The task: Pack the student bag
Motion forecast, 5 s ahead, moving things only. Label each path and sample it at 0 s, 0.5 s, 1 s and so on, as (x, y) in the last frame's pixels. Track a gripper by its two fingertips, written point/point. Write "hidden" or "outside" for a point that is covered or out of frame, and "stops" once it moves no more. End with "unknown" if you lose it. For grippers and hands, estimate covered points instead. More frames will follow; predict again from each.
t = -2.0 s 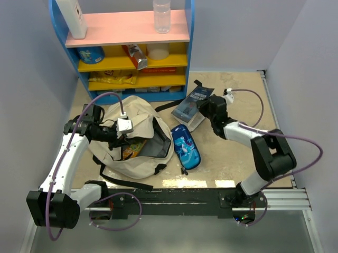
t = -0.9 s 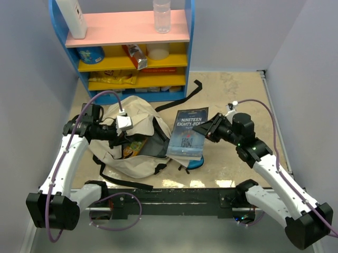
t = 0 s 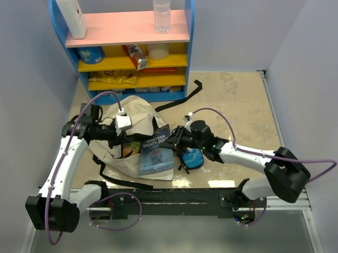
blue Nineteen Eighty-Four book: (157, 152) (147, 140) (139, 137) (133, 137) stops
blue pencil case: (187, 148) (187, 148) (187, 148) (187, 148) (187, 148) (187, 148) (186, 148) (180, 149) (175, 147) (175, 142) (166, 152)
robot's right gripper: (160, 145)/(162, 146) (154, 128)/(156, 129) (142, 128)/(144, 129) (132, 128)/(142, 131) (153, 125)/(164, 128) (189, 133)/(206, 139) (185, 142)/(199, 149) (177, 147)/(186, 154) (175, 149)/(180, 154) (179, 143)/(179, 144) (177, 143)/(178, 144)

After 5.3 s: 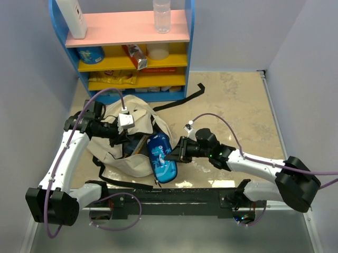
blue pencil case: (162, 157) (149, 145) (139, 136) (135, 135) (134, 138) hidden hidden hidden hidden hidden hidden
robot's left gripper: (132, 140)/(133, 140) (132, 139)/(132, 139) (131, 138)/(131, 139) (133, 139)/(133, 140) (135, 140)/(135, 140) (141, 148)/(141, 149) (142, 145)/(142, 153) (140, 140)/(140, 148) stops
robot's right gripper: (165, 158)/(166, 159) (146, 145)/(147, 146) (143, 128)/(144, 129) (126, 130)/(131, 133) (146, 147)/(155, 145) (146, 148)/(155, 136) (143, 163)/(149, 149) (137, 167)/(142, 152) (134, 163)/(136, 150) (137, 160)/(137, 151) (137, 163)/(135, 153)

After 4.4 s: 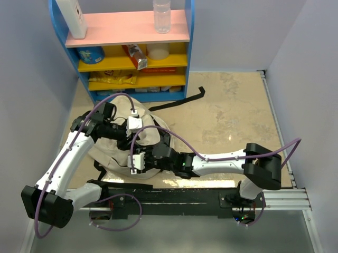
robot's left gripper: (140, 139)/(141, 147) (140, 140)/(140, 148) (140, 140)/(140, 148) (140, 140)/(140, 148) (139, 140)/(140, 147) (132, 138)/(133, 153) (129, 150)/(128, 165) (137, 155)/(135, 168) (142, 164)/(139, 172) (144, 164)/(144, 164) (142, 164)/(142, 164)
robot's right gripper: (136, 159)/(136, 150) (138, 162)/(136, 152) (134, 171)/(133, 164) (135, 171)/(134, 164) (133, 170)/(133, 169) (137, 164)/(137, 164) (146, 164)/(146, 164) (150, 168)/(150, 168) (157, 162)/(157, 162) (157, 164)/(157, 164) (168, 164)/(168, 164)

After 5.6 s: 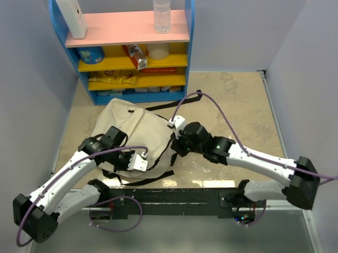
robot's left gripper: (134, 169)/(134, 169) (133, 167)/(133, 167) (131, 166)/(131, 166) (140, 156)/(139, 160) (146, 163)/(145, 167) stops
robot's right gripper: (171, 148)/(171, 147) (162, 159)/(165, 154) (152, 154)/(155, 148) (157, 157)/(158, 155) (161, 164)/(163, 161) (155, 154)/(160, 146) (156, 151)/(159, 146) (158, 161)/(158, 160) (157, 167)/(158, 166) (155, 174)/(157, 170) (157, 167)/(157, 167)

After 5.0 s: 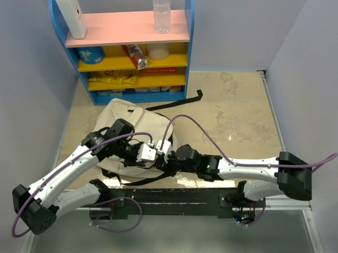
robot's left gripper: (147, 162)/(146, 166) (149, 163)/(148, 167) (150, 163)/(150, 165) (156, 163)/(155, 165) (158, 174)/(157, 177) (162, 168)/(161, 170) (153, 167)/(152, 169) (149, 168)/(149, 170) (143, 165)/(142, 168) (140, 150)/(139, 156) (140, 151)/(139, 157)
robot's right gripper: (157, 167)/(157, 167) (160, 171)/(160, 170) (161, 178)/(162, 176) (162, 177)/(163, 175) (164, 176)/(165, 175) (162, 178)/(164, 176) (164, 170)/(166, 166) (160, 163)/(163, 155) (158, 167)/(160, 156) (160, 178)/(160, 166) (161, 177)/(161, 166)

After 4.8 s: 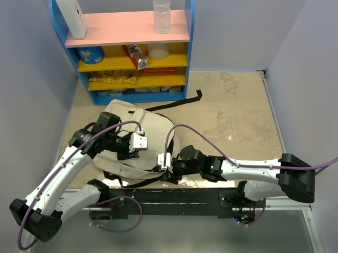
robot's left gripper: (140, 151)/(140, 156) (139, 153)/(139, 158) (138, 154)/(138, 160) (139, 154)/(138, 160) (138, 154)/(138, 159) (138, 154)/(138, 160) (138, 154)/(138, 160) (138, 154)/(137, 160) (138, 155)/(137, 161) (137, 155)/(137, 161) (140, 162)/(138, 170)
robot's right gripper: (160, 179)/(160, 168) (160, 169)/(160, 160) (158, 171)/(158, 163) (159, 174)/(158, 167) (156, 183)/(155, 178) (157, 176)/(157, 173) (160, 174)/(160, 166) (159, 171)/(160, 161) (155, 173)/(155, 167) (155, 173)/(155, 172) (156, 172)/(156, 171)

